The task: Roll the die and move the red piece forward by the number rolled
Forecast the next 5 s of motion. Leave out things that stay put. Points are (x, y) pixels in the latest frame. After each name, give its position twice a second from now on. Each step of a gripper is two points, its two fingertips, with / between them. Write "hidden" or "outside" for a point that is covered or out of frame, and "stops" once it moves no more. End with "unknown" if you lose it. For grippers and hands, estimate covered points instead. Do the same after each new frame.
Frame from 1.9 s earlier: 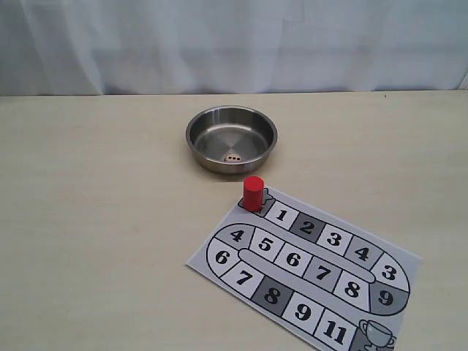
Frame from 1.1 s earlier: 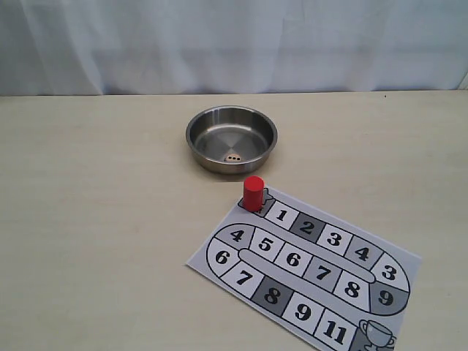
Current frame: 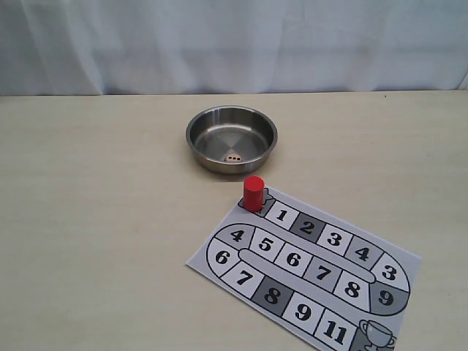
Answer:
robot's right gripper: outside outside (428, 53)/(457, 51) (364, 87)/(386, 84) (266, 103)/(291, 97) (201, 129)/(232, 122) (210, 138)/(241, 136) (220, 132)/(246, 133) (219, 145)/(248, 145) (219, 154)/(248, 155) (220, 157)/(249, 158)

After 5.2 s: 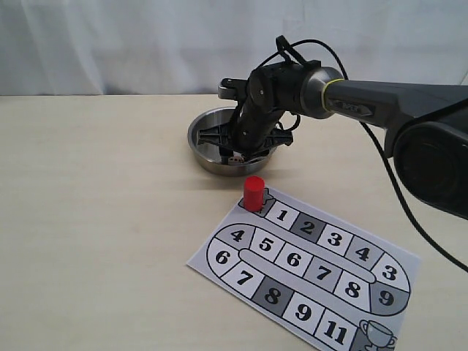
wooden die: (235, 162) (236, 161) (241, 162) (241, 163) (243, 166) (243, 167) (245, 170) (241, 162) (244, 140) (254, 121) (303, 155)
steel bowl: (233, 141) (233, 141) (233, 141) (234, 142) (236, 145) (238, 146) stops
robot's right gripper: (223, 157)/(246, 158) (230, 149)/(233, 149) (225, 138)/(243, 137) (230, 150)/(258, 147) (224, 164)/(252, 163) (224, 161)/(252, 160) (229, 174)/(255, 172) (230, 161)/(249, 160) (231, 137)/(250, 136) (240, 121)/(260, 118) (287, 153)/(308, 150)

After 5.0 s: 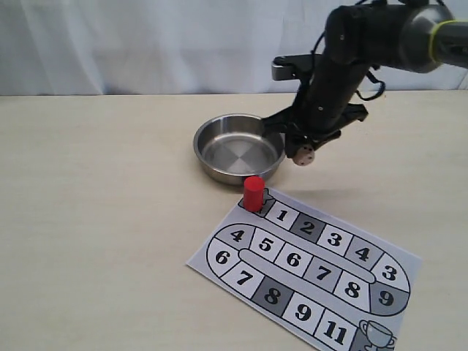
wooden die: (303, 155) (402, 184) (405, 186) (357, 178) (319, 172) (294, 170) stops
robot's right gripper: (287, 153)/(308, 150) (400, 182)/(424, 180) (431, 174)/(455, 172) (388, 173)/(412, 175) (352, 153)/(404, 156) (354, 151)/(406, 154) (357, 156)/(359, 156) (311, 174)/(313, 173) (305, 181)/(307, 181) stops

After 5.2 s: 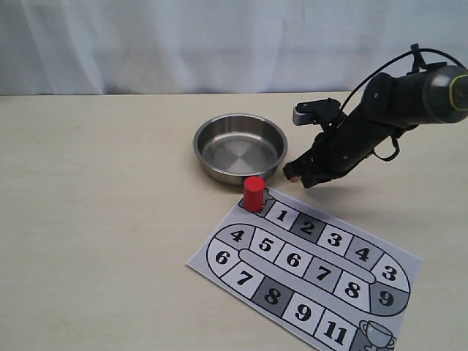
red cylindrical game piece: (253, 194) (253, 194) (253, 194) (253, 194) (253, 194) (252, 194) (253, 193) (272, 195) (282, 204) (282, 197) (304, 200)
robot's right gripper: (305, 183)/(307, 182) (288, 176)/(291, 175) (251, 177)/(283, 171) (236, 200)/(276, 191) (230, 193)/(271, 185) (236, 191)/(263, 186) (239, 190)/(260, 187) (258, 187)/(279, 179) (267, 201)/(289, 192) (267, 201)/(287, 192) (295, 194)/(317, 186)

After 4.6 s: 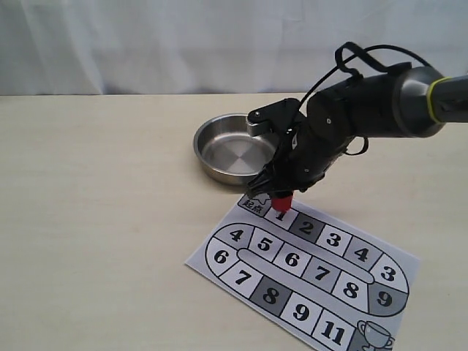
red cylindrical game piece: (282, 194) (309, 201) (305, 214) stops
robot's right gripper: (269, 193)/(289, 184) (295, 198)/(317, 190) (292, 213)/(314, 206) (288, 219)/(321, 209) (299, 177)/(318, 173) (390, 167)/(393, 167) (403, 155)/(406, 155) outside outside stops

